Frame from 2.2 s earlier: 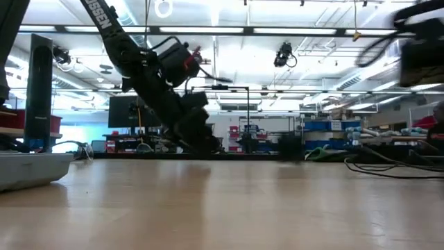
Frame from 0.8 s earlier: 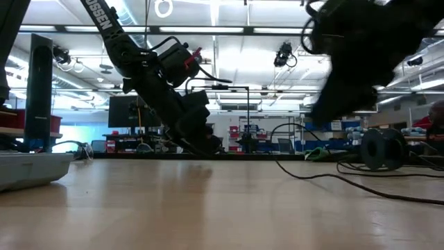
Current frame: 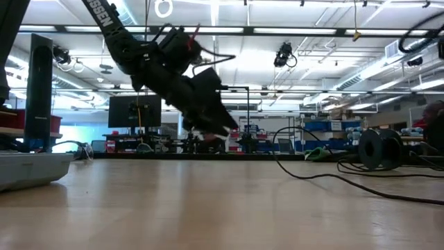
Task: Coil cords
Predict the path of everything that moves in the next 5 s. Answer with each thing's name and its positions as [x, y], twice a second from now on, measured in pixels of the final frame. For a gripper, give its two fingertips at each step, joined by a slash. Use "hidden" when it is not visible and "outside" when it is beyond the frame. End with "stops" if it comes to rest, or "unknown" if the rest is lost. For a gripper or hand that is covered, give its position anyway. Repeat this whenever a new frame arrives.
black cord spool: [380, 149] [370, 150] [359, 151] [337, 155] [312, 160] [312, 160] [308, 159] [293, 159] [250, 158] [240, 158] [240, 158]
robot's left gripper: [228, 135]/[237, 128] [241, 122]/[251, 118] [237, 127]/[247, 124] [236, 130]/[245, 127] [254, 108]/[264, 101] [291, 127]/[302, 125] [297, 144]/[309, 147] [280, 151]/[290, 152] [239, 147]/[248, 147] [217, 139]/[225, 138] [222, 133]/[232, 131]
robot's right gripper: [429, 134]/[430, 137] [426, 136]/[426, 136] [389, 134]/[390, 134] [362, 103]/[362, 103] [344, 123]/[344, 123] [366, 120]/[366, 120] [369, 120]/[369, 120] [367, 118]/[367, 119] [367, 118]/[367, 118] [305, 124]/[306, 125] [281, 120]/[282, 121]

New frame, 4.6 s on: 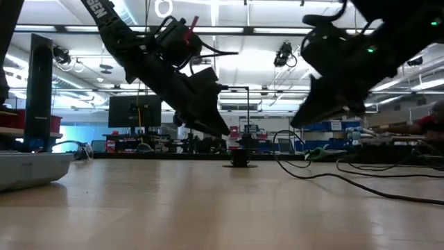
black cord spool: [240, 158] [240, 158] [240, 158] [240, 158] [240, 158] [240, 158] [239, 158] [238, 158] [244, 152] [294, 148] [328, 149]
black cord: [354, 171] [354, 171] [354, 171] [354, 171] [354, 171] [354, 171] [354, 171] [353, 171] [371, 174] [389, 174] [383, 169]
robot's left gripper: [220, 136]/[229, 134] [224, 132]/[233, 130] [226, 131]/[236, 127] [226, 131]/[239, 125] [228, 149]/[242, 148] [227, 149]/[240, 149] [227, 150]/[239, 150] [227, 150]/[240, 150] [217, 152]/[231, 153] [202, 155]/[216, 160] [218, 151]/[233, 150]
robot's right gripper: [294, 125]/[295, 126] [281, 120]/[281, 121] [279, 119]/[280, 119] [279, 119]/[280, 119] [276, 117]/[277, 118] [260, 125]/[261, 126] [259, 140]/[261, 138] [263, 163]/[264, 162] [300, 181]/[300, 181] outside [415, 147]/[414, 148]

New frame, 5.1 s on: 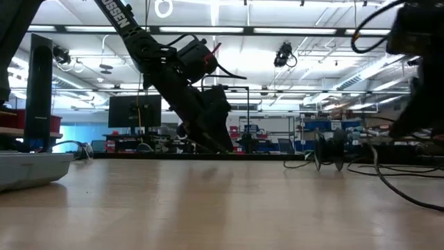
black cord spool: [329, 149] [326, 149] [325, 149] [296, 141] [245, 146] [235, 158] [235, 158] [235, 158] [232, 158] [230, 158] [227, 158]
black cord: [379, 168] [375, 162] [375, 162] [372, 164] [362, 167] [359, 167] [359, 167] [358, 167] [357, 167] [361, 168] [367, 169]
robot's left gripper: [218, 151]/[232, 150] [217, 152]/[231, 151] [217, 152]/[231, 151] [217, 152]/[231, 152] [214, 135]/[227, 131] [218, 134]/[230, 129] [219, 137]/[230, 132] [226, 145]/[237, 142] [224, 154]/[234, 153] [224, 153]/[235, 152] [216, 153]/[228, 155]
robot's right gripper: [394, 137]/[393, 139] [358, 106]/[358, 112] [331, 134]/[342, 138] [303, 126]/[303, 126] [253, 146]/[253, 147] [253, 148]/[256, 152] [269, 129]/[272, 133] [258, 121]/[260, 122] [232, 140]/[234, 141] [230, 166]/[234, 166] [293, 181]/[293, 181]

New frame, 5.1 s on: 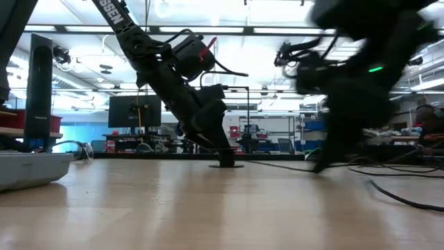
black cord spool: [227, 158] [304, 154] [381, 150] [415, 149] [416, 149] [416, 149] [416, 149] [416, 149] [353, 149] [262, 142] [248, 147]
black cord: [368, 169] [379, 171] [391, 172] [395, 172] [395, 172] [395, 172] [395, 172] [395, 172] [394, 172] [382, 172] [371, 171]
robot's left gripper: [214, 154]/[227, 155] [201, 158]/[214, 163] [207, 157]/[220, 158] [207, 156]/[221, 158] [204, 160]/[217, 162] [205, 159]/[218, 161] [206, 159]/[219, 160] [207, 158]/[220, 159] [207, 158]/[221, 159] [206, 134]/[219, 133] [205, 128]/[217, 125]
robot's right gripper: [322, 180]/[322, 180] outside [396, 149]/[395, 149] [279, 124]/[283, 124] [245, 127]/[248, 129] [322, 124]/[327, 128] [393, 120]/[409, 120] [396, 125]/[407, 124] [354, 143]/[354, 143] [267, 129]/[267, 129] [221, 135]/[222, 139]

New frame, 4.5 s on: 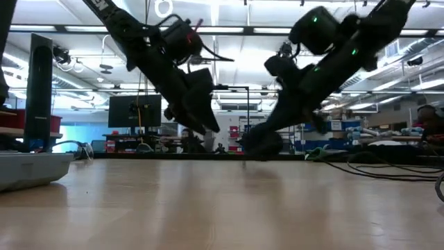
black cord spool: [262, 142] [248, 147] [234, 153] [220, 158] [220, 158] [220, 158] [218, 157] [215, 157] [218, 153] [256, 149] [373, 164]
black cord: [382, 172] [371, 171] [361, 170] [350, 169] [350, 169] [350, 169] [355, 170] [374, 173] [389, 172] [400, 173] [392, 173]
robot's left gripper: [206, 134]/[219, 133] [205, 128]/[217, 125] [206, 128]/[218, 125] [205, 128]/[217, 126] [214, 141]/[225, 139] [210, 148]/[220, 151] [210, 148]/[221, 151] [205, 149]/[216, 153] [203, 149]/[215, 153] [192, 153]/[203, 158] [206, 141]/[219, 142]
robot's right gripper: [267, 129]/[267, 129] [221, 135]/[222, 139] [229, 119]/[231, 128] [273, 132]/[279, 135] [282, 144]/[288, 146] [240, 130]/[244, 132] [203, 156]/[209, 157] [272, 158]/[272, 158] [385, 168]/[385, 168] outside [431, 153]/[432, 153]

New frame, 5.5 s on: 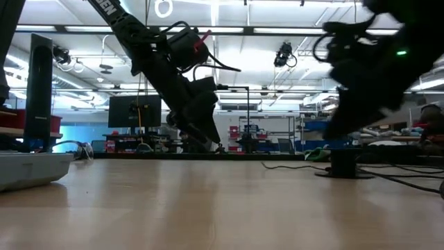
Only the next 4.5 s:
black cord spool: [343, 163] [297, 162] [296, 162] [257, 160] [249, 160] [249, 160] [249, 160] [254, 160] [245, 160] [233, 159]
black cord: [376, 172] [361, 168] [361, 168] [354, 168] [352, 168] [352, 168] [352, 168] [354, 168] [367, 171] [384, 174]
robot's left gripper: [206, 141]/[219, 142] [203, 144]/[215, 145] [208, 142]/[221, 141] [212, 141]/[224, 139] [214, 143]/[225, 138] [213, 142]/[229, 134] [231, 144]/[253, 138] [236, 151]/[257, 153] [233, 150]/[253, 154] [221, 146]/[239, 154]
robot's right gripper: [328, 139]/[335, 139] [279, 117]/[284, 119] [296, 145]/[299, 146] [240, 138]/[246, 139] [269, 140]/[274, 139] [291, 151]/[295, 149] [290, 157]/[295, 157] [283, 150]/[288, 151] [271, 168]/[276, 168] [324, 168]/[324, 168]

